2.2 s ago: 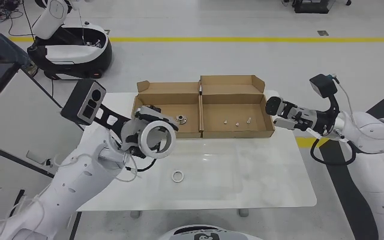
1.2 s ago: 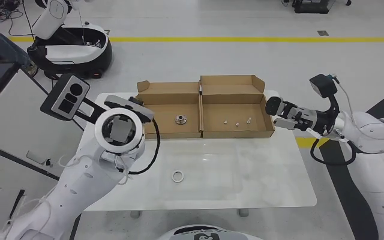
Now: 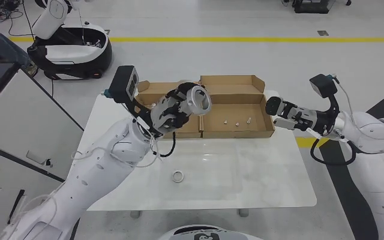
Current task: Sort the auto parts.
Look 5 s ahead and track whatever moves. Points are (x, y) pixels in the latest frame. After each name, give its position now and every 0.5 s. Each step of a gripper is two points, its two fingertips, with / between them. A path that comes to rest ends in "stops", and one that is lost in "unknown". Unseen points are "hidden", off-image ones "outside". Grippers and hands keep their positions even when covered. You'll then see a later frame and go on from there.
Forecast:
white ring: (199, 100) (218, 70) (206, 85) (194, 98) (187, 106) (176, 115) (171, 119) (168, 121) (166, 124) hidden hidden
robot's left gripper: (203, 89)/(203, 90) (215, 63)/(216, 64) (201, 83)/(202, 83) (191, 96)/(191, 96) (184, 104)/(184, 105) (172, 114)/(172, 115) (166, 118)/(166, 119) (158, 112)/(168, 120) (168, 95)/(186, 119) (185, 108)/(194, 143) (192, 119)/(198, 155)

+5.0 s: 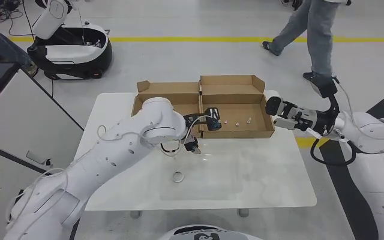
white ring: (178, 176) (178, 176) (178, 176) (178, 176) (178, 176) (179, 176) (179, 177) (180, 177) (181, 177) (191, 163) (201, 152)
robot's left gripper: (192, 119)/(198, 155) (192, 134)/(190, 172) (186, 146)/(181, 178) (184, 158)/(182, 173) (181, 162)/(179, 176) (184, 163)/(182, 177) (181, 164)/(180, 178) (181, 165)/(180, 178) (181, 171)/(181, 175) (187, 159)/(187, 160) (208, 144)/(208, 144)

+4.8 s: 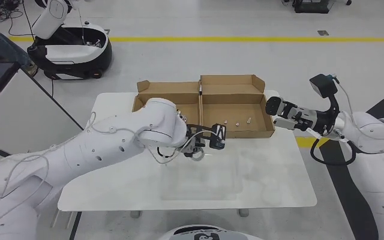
white ring: (197, 154) (208, 148) (211, 139) (190, 141) (169, 143) (148, 146) (120, 133) (92, 121) (107, 124) (121, 127) (135, 130)
robot's left gripper: (198, 148)/(198, 149) (211, 141)/(211, 142) (214, 131)/(214, 132) (207, 122)/(207, 123) (189, 129)/(189, 130) (156, 129)/(156, 130) (169, 133)/(168, 134) (102, 102)/(102, 104) (154, 122)/(153, 124) (141, 115)/(140, 117) (142, 115)/(141, 117)

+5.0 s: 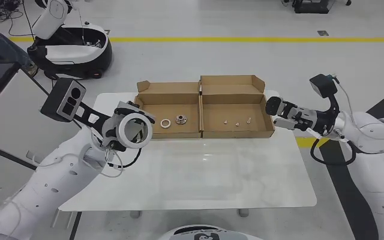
white ring: (135, 130) (170, 107) (200, 85) (201, 91) (187, 96) (172, 100) (160, 105) (155, 111) (152, 116) stops
robot's left gripper: (142, 115)/(141, 117) (183, 113)/(183, 114) (200, 78)/(201, 79) (199, 87)/(199, 88) (184, 93)/(184, 93) (165, 95)/(165, 96) (156, 102)/(157, 103) (151, 109)/(152, 109) (149, 113)/(149, 114) stops

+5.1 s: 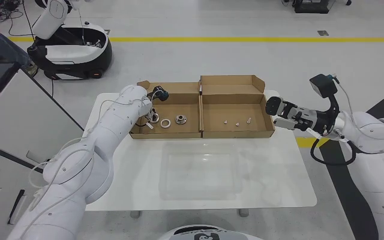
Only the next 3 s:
robot's left gripper: (151, 115)/(151, 116) (151, 115)/(151, 116) (142, 104)/(160, 124) (148, 97)/(166, 117) (165, 92)/(179, 119) (156, 101)/(166, 140) unknown

